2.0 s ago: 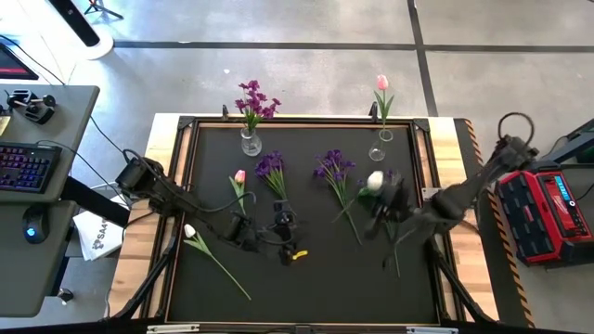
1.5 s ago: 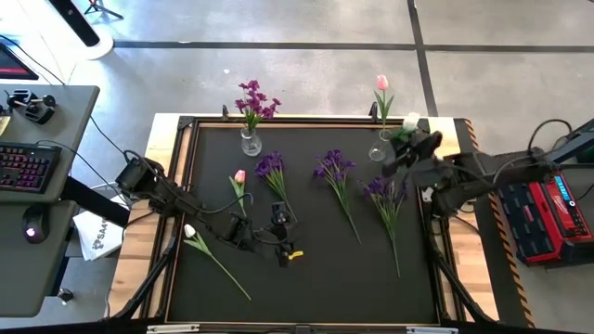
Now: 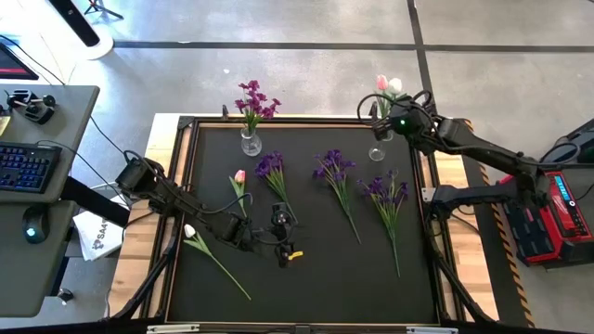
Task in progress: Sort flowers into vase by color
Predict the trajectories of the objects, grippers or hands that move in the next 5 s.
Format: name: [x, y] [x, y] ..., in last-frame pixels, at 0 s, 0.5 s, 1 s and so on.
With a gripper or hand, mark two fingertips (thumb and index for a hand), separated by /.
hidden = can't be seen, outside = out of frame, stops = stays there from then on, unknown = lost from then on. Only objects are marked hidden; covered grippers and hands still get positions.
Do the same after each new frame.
left gripper: [301, 225]/[303, 239] [300, 225]/[302, 240] [300, 226]/[302, 241] [284, 222]/[288, 237] [240, 232]/[233, 247] [231, 238]/[221, 253] [231, 234]/[221, 249] [245, 222]/[236, 237] [254, 219]/[245, 234] [253, 221]/[244, 235] [251, 224]/[244, 234]
right gripper: [379, 127]/[380, 124] [378, 132]/[381, 124] [378, 137]/[382, 124] [359, 174]/[365, 164] [342, 218]/[348, 207] [328, 233]/[330, 222] [314, 240]/[315, 229] [313, 240]/[316, 227] [308, 230]/[313, 218] [286, 218]/[293, 208] [291, 212]/[294, 209]

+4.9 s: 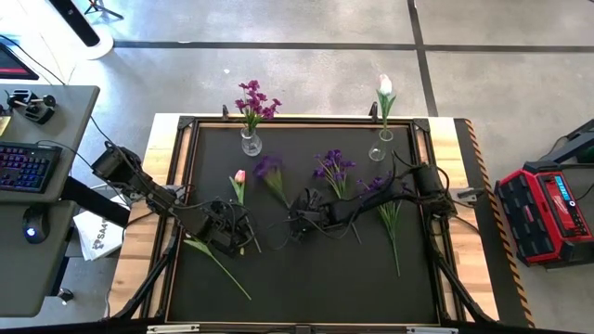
pink tulip: [244, 204] [235, 209] [230, 212] stops
purple flower bunch: [275, 182] [283, 193] [284, 211] [279, 239] [276, 254] [271, 248] [270, 247] [269, 246] [255, 207] [240, 167] [226, 128]
left gripper: [251, 223]/[243, 234] [252, 228]/[248, 235] [259, 228]/[258, 237] [275, 222]/[274, 239] [290, 223]/[285, 243] [296, 232]/[291, 249] [297, 238]/[294, 248] [298, 244]/[297, 248] [280, 211]/[279, 214] [261, 177]/[261, 180] [243, 144]/[243, 147]
right gripper: [287, 211]/[290, 208] [309, 218]/[310, 215] [319, 229]/[319, 227] [314, 245]/[314, 242] [312, 251]/[312, 248] [308, 248]/[308, 245] [307, 247]/[307, 244] [305, 247]/[305, 244] [308, 242]/[310, 235] [312, 237]/[315, 226] [315, 232]/[319, 217]

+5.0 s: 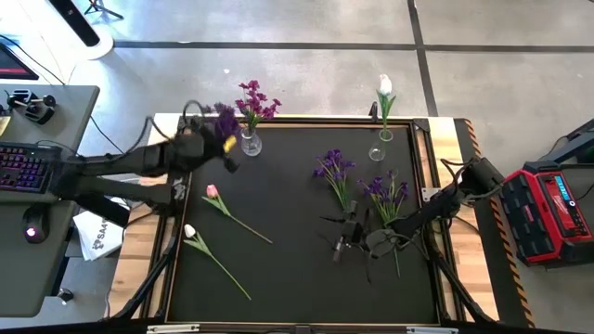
purple flower bunch: [226, 128] [232, 121] [238, 114] [240, 109] [229, 106] [235, 109] stops
left gripper: [243, 144]/[243, 147] [246, 136]/[247, 139] [250, 129]/[250, 132] [248, 123]/[249, 126] [236, 119]/[237, 122] [241, 122]/[242, 125] [239, 113]/[241, 126] [232, 122]/[234, 138] [232, 152]/[237, 169] [239, 188]/[248, 205] [229, 206]/[222, 221]
right gripper: [315, 232]/[319, 217] [314, 232]/[319, 217] [314, 232]/[319, 218] [314, 232]/[319, 218] [314, 232]/[319, 218] [314, 232]/[319, 218] [313, 233]/[319, 219] [322, 231]/[326, 216] [337, 231]/[341, 217] [354, 235]/[358, 223] [353, 235]/[357, 223]

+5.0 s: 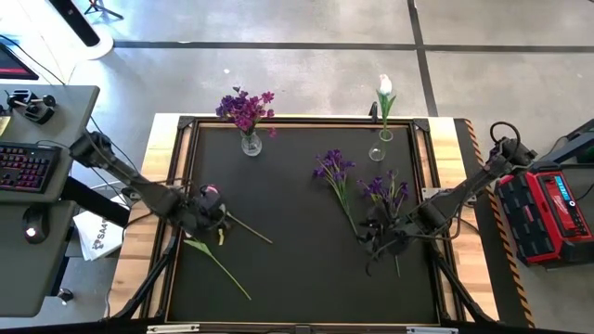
pink tulip: [230, 212] [230, 212] [234, 210] [239, 209] [242, 207] [242, 208] [270, 203] [278, 222] [279, 238] [281, 241] [325, 231]
left gripper: [229, 206]/[222, 221] [233, 210]/[224, 223] [236, 207]/[229, 217] [238, 205]/[234, 211] [240, 202]/[239, 205] [243, 200]/[242, 204] [274, 193]/[273, 196] [279, 216]/[279, 219] [279, 234]/[279, 237] [281, 236]/[281, 239] [282, 230]/[282, 238]
right gripper: [353, 235]/[357, 223] [353, 234]/[357, 221] [351, 232]/[356, 219] [350, 231]/[355, 217] [349, 230]/[354, 215] [349, 230]/[354, 215] [343, 233]/[345, 217] [300, 242]/[301, 225] [278, 250]/[280, 231] [278, 245]/[278, 240] [323, 233]/[324, 229]

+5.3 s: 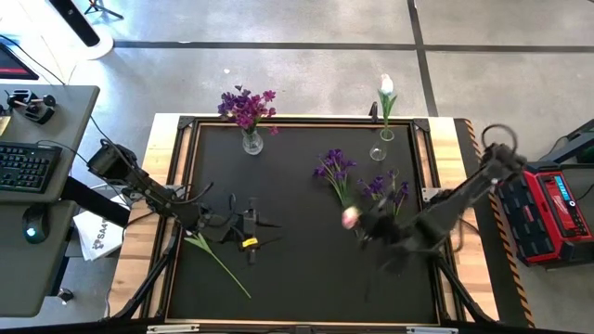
white tulip: [384, 107] [384, 107] [384, 107] [384, 107] [385, 107] [387, 106] [394, 105] stops
pink tulip: [351, 225] [409, 150] [407, 125] [389, 123] [384, 119] [381, 115] [385, 113] [389, 110] stops
left gripper: [283, 226]/[283, 238] [283, 224]/[283, 235] [285, 219]/[285, 230] [285, 219]/[285, 230] [284, 222]/[283, 233] [283, 225]/[282, 236] [283, 225]/[282, 236] [277, 224]/[276, 236] [269, 221]/[266, 235] [270, 215]/[266, 230] [270, 215]/[266, 230]
right gripper: [350, 225]/[351, 223] [404, 156]/[406, 153] [402, 134]/[403, 131] [384, 133]/[386, 130] [380, 129]/[381, 126] [377, 125]/[378, 122] [378, 126]/[382, 120] [368, 149]/[374, 138] [349, 190]/[355, 179] [341, 207]/[348, 196] [338, 199]/[346, 195]

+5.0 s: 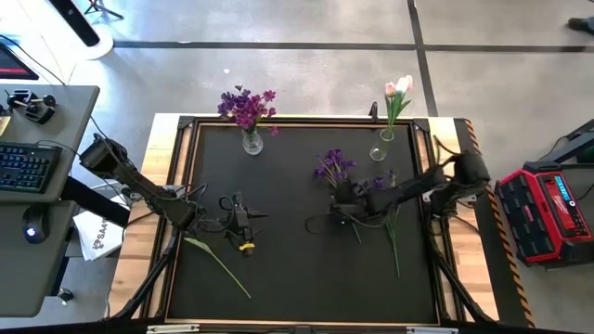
purple flower bunch: [338, 183] [322, 185] [300, 199] [306, 214] [309, 233] [307, 241] [303, 242] [299, 240] [297, 240] [292, 239] [282, 234]
left gripper: [270, 215]/[266, 230] [270, 215]/[266, 230] [259, 230]/[257, 246] [260, 231]/[257, 247] [269, 226]/[266, 242] [288, 232]/[284, 251] [303, 236]/[299, 255] [307, 238]/[305, 251] [308, 241]/[307, 245] [302, 237]/[301, 241] [290, 229]/[290, 233]
right gripper: [338, 199]/[346, 195] [329, 199]/[332, 196] [319, 214]/[321, 212] [325, 225]/[325, 222] [326, 241]/[326, 237] [324, 247]/[324, 243] [321, 246]/[321, 242] [318, 242]/[318, 237] [313, 238]/[313, 230] [313, 240]/[312, 228] [315, 245]/[313, 226]
human hand: outside outside outside outside outside outside outside outside [372, 37]/[366, 42] [451, 106]/[444, 113] [508, 156]/[498, 162]

